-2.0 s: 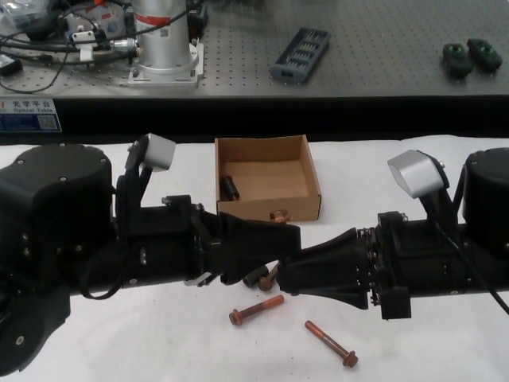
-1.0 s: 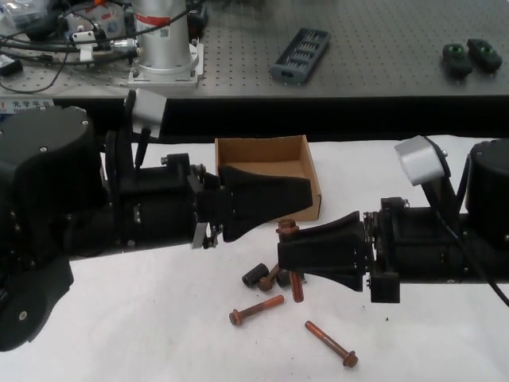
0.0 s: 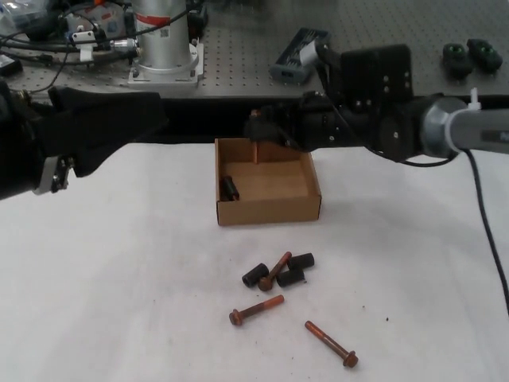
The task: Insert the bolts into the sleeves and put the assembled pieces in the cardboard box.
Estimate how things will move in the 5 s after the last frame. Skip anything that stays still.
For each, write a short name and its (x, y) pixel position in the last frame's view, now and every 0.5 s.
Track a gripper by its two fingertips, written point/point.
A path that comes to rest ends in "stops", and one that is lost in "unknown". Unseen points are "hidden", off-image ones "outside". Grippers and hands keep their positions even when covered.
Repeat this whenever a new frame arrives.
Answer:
rusty bolt: (255, 136) (249, 161) (242, 186) stops
black sleeve: (255, 129) (249, 158) (242, 188) (242, 188) (242, 188) (242, 188) (242, 188) (242, 188) (242, 188) (242, 188) hidden
rusty bolt: (332, 344) (332, 344) (332, 344) (332, 344) (332, 344) (332, 344) (332, 344) (332, 344) (332, 345) (321, 367) (314, 361)
left gripper: (165, 108)/(155, 119) (166, 114)/(156, 125) (168, 119)/(157, 131) (217, 194)/(207, 199) (246, 251)/(237, 253) (247, 265)/(237, 263) (241, 258)/(228, 251) (235, 251)/(219, 239) (205, 184)/(169, 141) (200, 173)/(166, 136) (233, 233)/(209, 190)
right gripper: (244, 131)/(248, 125) (256, 136)/(264, 119) (268, 142)/(281, 114) (296, 224)/(301, 210) (320, 292)/(324, 280) (331, 323)/(335, 305) (333, 335)/(335, 311) (335, 347)/(336, 318) (330, 358)/(336, 333) (338, 380)/(341, 361) (357, 318)/(356, 293)

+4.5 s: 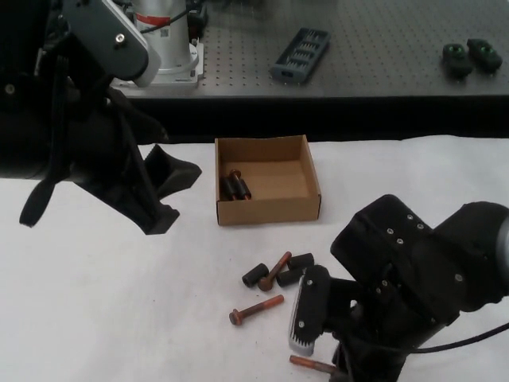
rusty bolt: (321, 367) (314, 361) (307, 354) (305, 352) (305, 352) (304, 352) (302, 354) (293, 356) (259, 350) (237, 365) (239, 380)
left gripper: (200, 173)/(166, 136) (233, 233)/(209, 190) (266, 293)/(251, 245) (304, 335)/(290, 285) (319, 362)/(307, 315) (302, 372)/(298, 338) (294, 368)/(292, 346) (281, 365)/(280, 353) (248, 358)/(248, 347) (224, 373)/(224, 357) (247, 380)/(246, 358)
right gripper: (338, 380)/(341, 361) (357, 318)/(356, 293) (376, 254)/(371, 225) (397, 214)/(404, 202) (408, 201)/(430, 206) (403, 202)/(427, 206) (402, 200)/(426, 204) (401, 198)/(425, 202) (400, 192)/(425, 196) (397, 189)/(422, 194) (393, 193)/(418, 197)

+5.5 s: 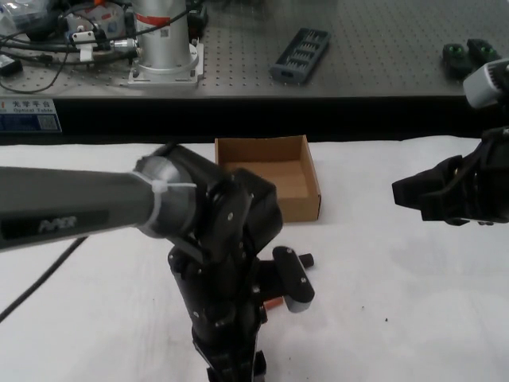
rusty bolt: hidden hidden hidden (242, 326) (196, 209) (118, 133) (76, 88) (61, 68) (50, 77) (48, 109) (52, 118)
left gripper: (244, 380)/(244, 373) (242, 380)/(242, 380) (246, 364)/(245, 361) (256, 334)/(252, 325) (218, 211)/(210, 200) (141, 132)/(135, 122) (96, 85)/(90, 76) (83, 62)/(76, 55) (75, 68)/(67, 63) (71, 102)/(63, 97) (75, 112)/(66, 107)
right gripper: (393, 193)/(418, 197) (393, 193)/(418, 197) (389, 198)/(413, 201) (383, 205)/(406, 208) (356, 231)/(376, 220) (309, 237)/(322, 220) (298, 270)/(305, 250) (292, 288)/(298, 263) (290, 289)/(295, 263) (292, 283)/(294, 259) (303, 288)/(304, 266)

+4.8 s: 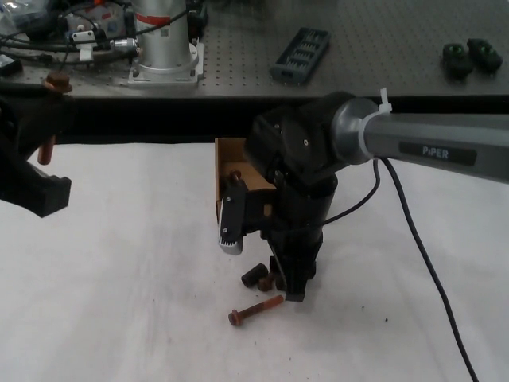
rusty bolt: (52, 118) (52, 118) (52, 118) (52, 118) (52, 118) (89, 108) (150, 91) (217, 111) (252, 151) (272, 183) (297, 213)
black sleeve: (289, 279) (301, 278) (296, 279) (294, 279) hidden hidden (296, 240) (300, 264) (305, 284) (301, 297) (292, 314)
left gripper: (75, 112)/(66, 107) (75, 112)/(66, 107) (75, 112)/(66, 107) (75, 112)/(66, 107) (75, 112)/(66, 107) (109, 99)/(101, 96) (166, 77)/(158, 77) (231, 96)/(223, 96) (265, 134)/(257, 135) (286, 168)/(278, 168) (314, 201)/(307, 199)
right gripper: (292, 288)/(293, 265) (320, 289)/(321, 267) (313, 292)/(316, 269) (307, 293)/(311, 270) (296, 294)/(301, 275) (288, 281)/(294, 266) (285, 259)/(290, 245) (288, 275)/(292, 261) (293, 297)/(296, 282) (290, 311)/(292, 295) (281, 327)/(283, 311)

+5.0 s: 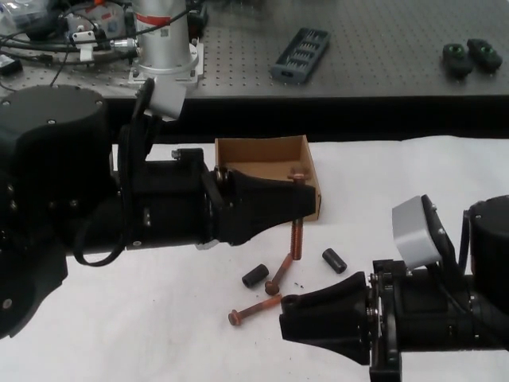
rusty bolt: (297, 213) (295, 215) (293, 216) (290, 218) (290, 216) (290, 215) (292, 212) (297, 207) (301, 203) (295, 195) (286, 187)
black sleeve: (292, 314) (289, 302) (287, 291) (285, 280) (286, 265) (287, 250) (290, 233) (296, 215) (301, 197) (295, 187) (286, 179)
left gripper: (314, 201)/(307, 199) (312, 202)/(305, 200) (310, 203)/(303, 201) (308, 205)/(301, 202) (308, 203)/(301, 201) (308, 202)/(301, 200) (297, 186)/(286, 187) (280, 161)/(261, 166) (263, 136)/(236, 145) (248, 163)/(220, 168) (234, 204)/(206, 202)
right gripper: (281, 327)/(283, 311) (278, 315)/(281, 300) (275, 304)/(278, 288) (272, 292)/(276, 277) (273, 275)/(277, 261) (275, 259)/(279, 246) (278, 241)/(282, 228) (283, 221)/(287, 210) (288, 201)/(292, 192) (282, 189)/(287, 180) (274, 179)/(279, 171)

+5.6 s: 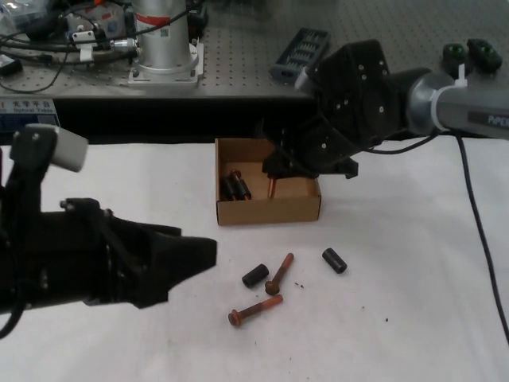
rusty bolt: (274, 177) (268, 189) (262, 200) (262, 200) (262, 200) hidden (262, 200) stops
black sleeve: (275, 169) (268, 186) (262, 201) (262, 201) (262, 201) hidden hidden hidden (262, 201) stops
rusty bolt: (256, 310) (256, 310) (256, 310) (256, 310) (256, 310) (256, 310) (256, 310) (259, 313) (263, 318) (277, 314) (288, 311)
left gripper: (216, 253)/(188, 243) (219, 255)/(189, 243) (226, 267)/(194, 252) (251, 307)/(220, 290) (258, 262)/(240, 232) (122, 159)/(107, 198) (80, 141)/(65, 178) (64, 130)/(48, 166) (64, 125)/(48, 160) stops
right gripper: (264, 167)/(270, 159) (272, 177)/(271, 152) (283, 189)/(274, 151) (301, 210)/(285, 177) (327, 274)/(324, 257) (261, 279)/(269, 253) (244, 307)/(254, 281) (243, 319)/(251, 296) (251, 321)/(255, 303) (272, 318)/(275, 303) (289, 316)/(291, 302)

